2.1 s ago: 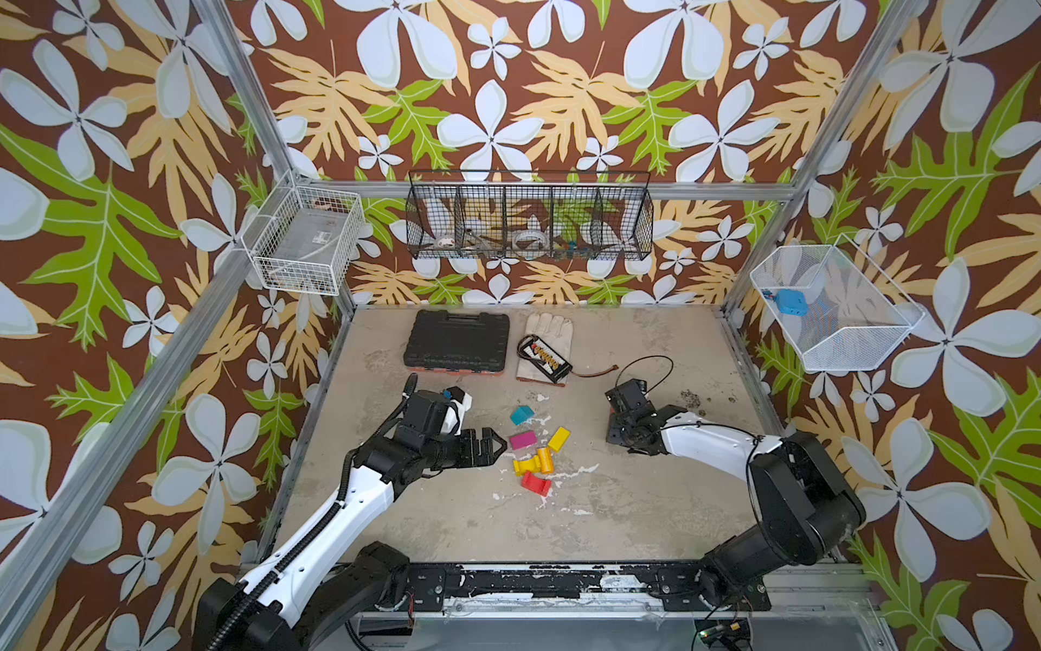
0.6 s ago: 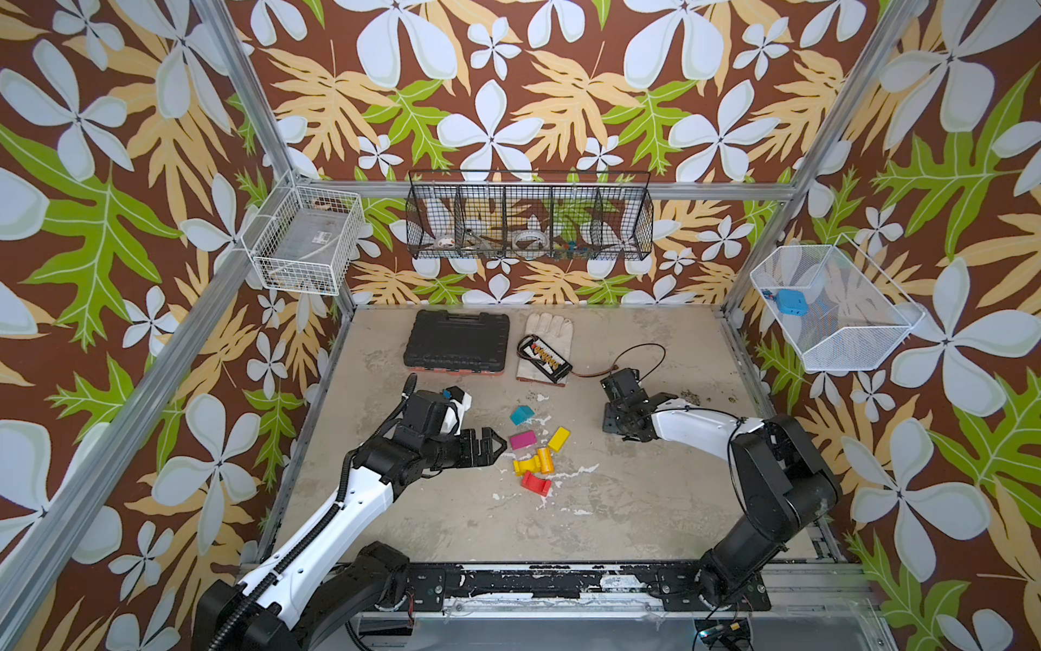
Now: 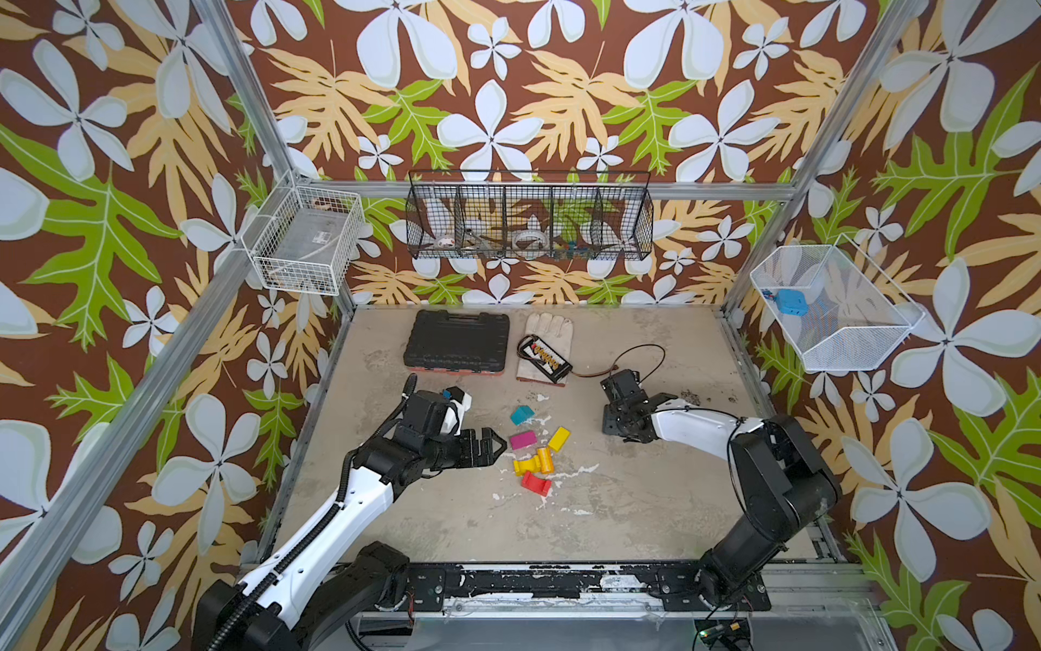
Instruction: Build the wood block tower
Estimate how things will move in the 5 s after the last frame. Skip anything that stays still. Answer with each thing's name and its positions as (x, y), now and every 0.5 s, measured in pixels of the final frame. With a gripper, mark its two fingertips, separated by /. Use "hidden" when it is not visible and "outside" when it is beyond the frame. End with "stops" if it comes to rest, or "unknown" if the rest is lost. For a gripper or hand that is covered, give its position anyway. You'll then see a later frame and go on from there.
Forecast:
robot's right gripper: (610, 422)/(635, 425) (609, 422)/(635, 425) (608, 422)/(634, 424) (610, 421)/(636, 423) (611, 416)/(642, 421) (594, 427)/(625, 430) (555, 442)/(594, 439) (535, 435)/(576, 432) (545, 429)/(577, 428) (546, 434)/(575, 432) (559, 439)/(588, 437)

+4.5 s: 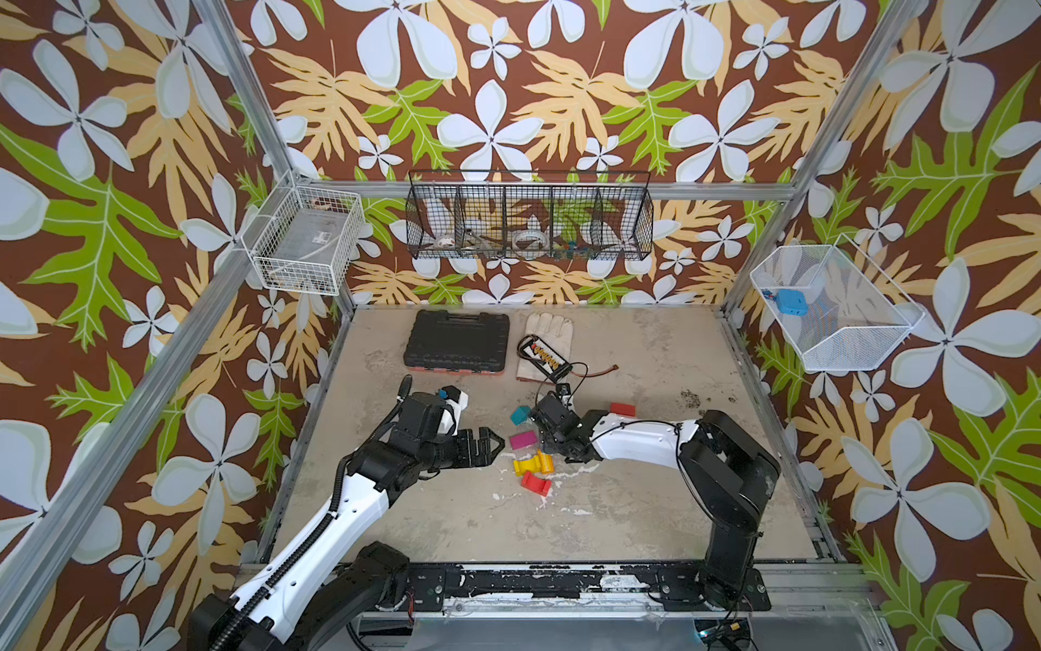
yellow arch block: (527, 465) (527, 465) (527, 465) (527, 465) (525, 465) (527, 462) (544, 444) (561, 427) (604, 406) (619, 402) (621, 406)
robot's right gripper: (547, 434)/(576, 432) (558, 440)/(586, 438) (530, 453)/(549, 449) (524, 455)/(538, 451) (528, 460)/(542, 456) (533, 457)/(536, 457) (540, 453)/(542, 453) (563, 423)/(565, 423) (639, 400)/(641, 400) stops

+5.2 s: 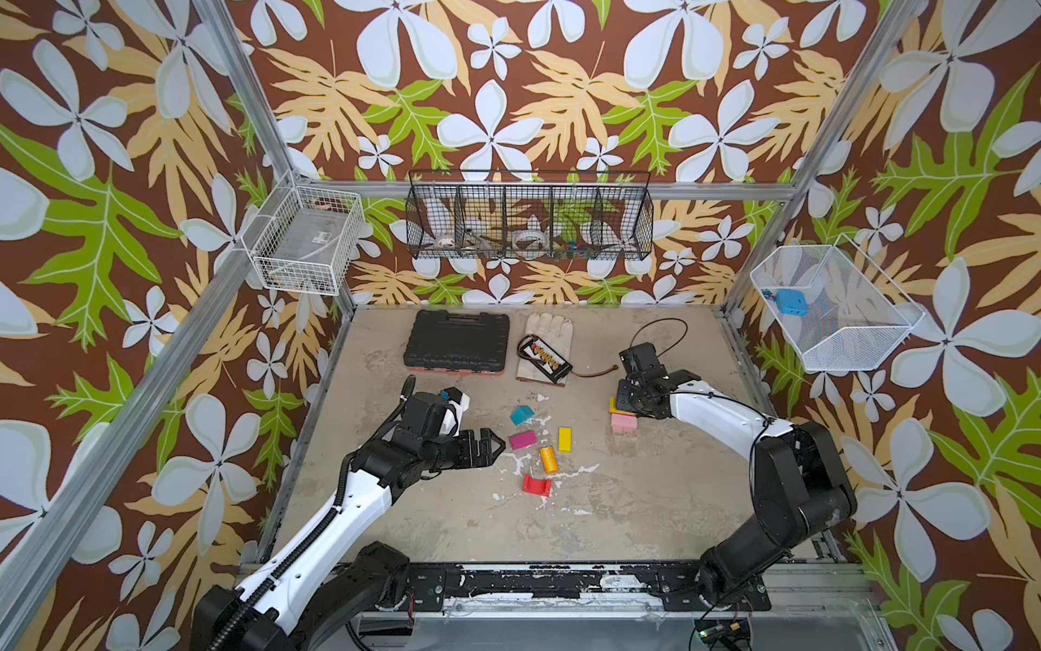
robot's right gripper: (631, 400)/(633, 400) (633, 399)/(635, 400) (633, 400)/(634, 400) (631, 399)/(636, 400) (629, 399)/(639, 401) (613, 392)/(637, 395) (569, 458)/(594, 456) (544, 468)/(566, 465) (535, 485)/(553, 481) (544, 485)/(551, 484) (546, 483)/(549, 482)

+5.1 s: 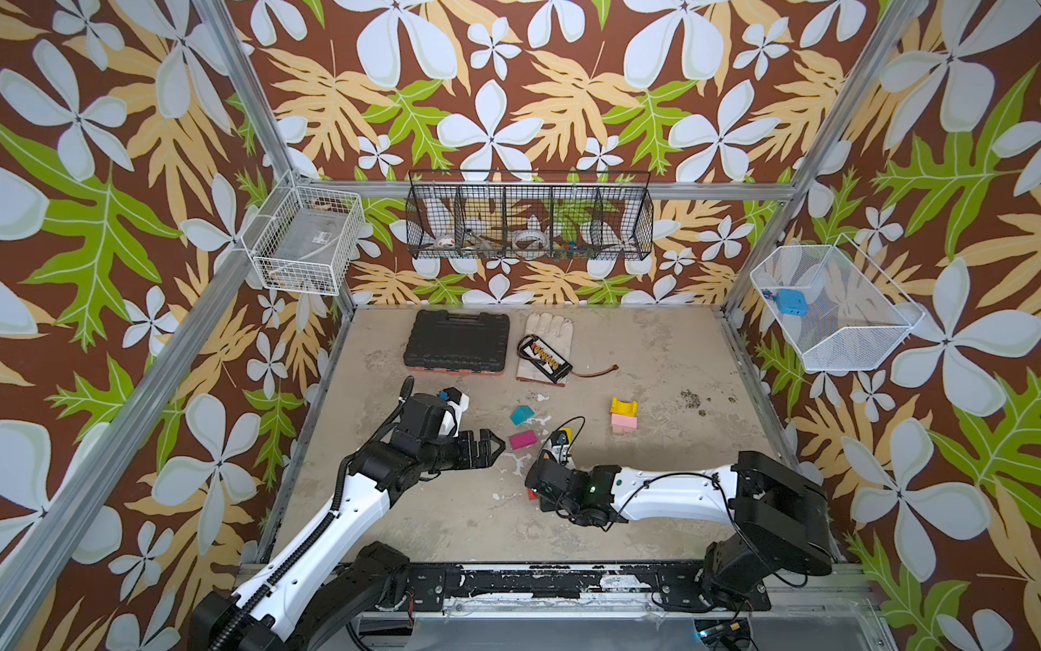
red arch block: (538, 492) (568, 462) (604, 432) (621, 425) (620, 425) (623, 420) stops
robot's right gripper: (549, 483)/(552, 483) (573, 459)/(576, 459) (621, 427)/(623, 428) (633, 425)/(636, 426) (630, 424)/(632, 425) (636, 420)/(638, 421) (633, 419)/(635, 420) (630, 415)/(633, 416) (630, 414)/(633, 414) (629, 415)/(639, 418) (622, 414)/(656, 426)

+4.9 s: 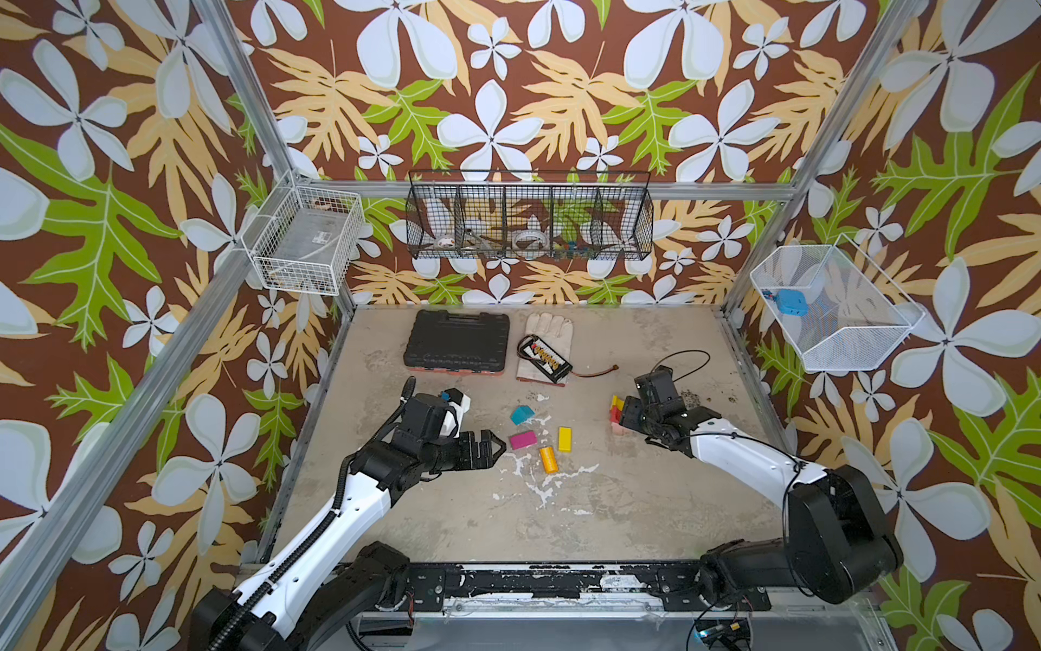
robot's right gripper: (624, 410)/(650, 419) (608, 424)/(647, 434) (607, 427)/(641, 435) (611, 426)/(637, 432) (610, 423)/(633, 428) (604, 421)/(638, 428) (604, 397)/(643, 407) (607, 395)/(646, 405) (608, 401)/(641, 409) stops

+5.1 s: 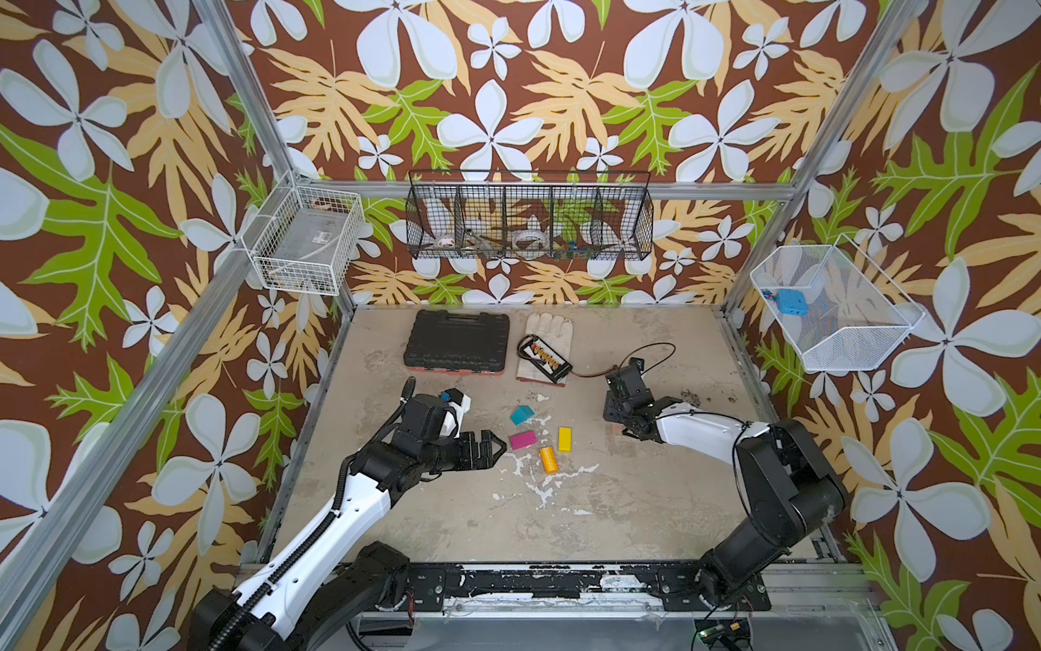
robot's right gripper: (611, 403)/(633, 406) (606, 404)/(635, 408) (610, 399)/(642, 404) (574, 421)/(608, 421) (542, 439)/(569, 436) (552, 443)/(579, 441) (571, 442)/(594, 442) (570, 439)/(593, 440) (579, 438)/(598, 440) stops

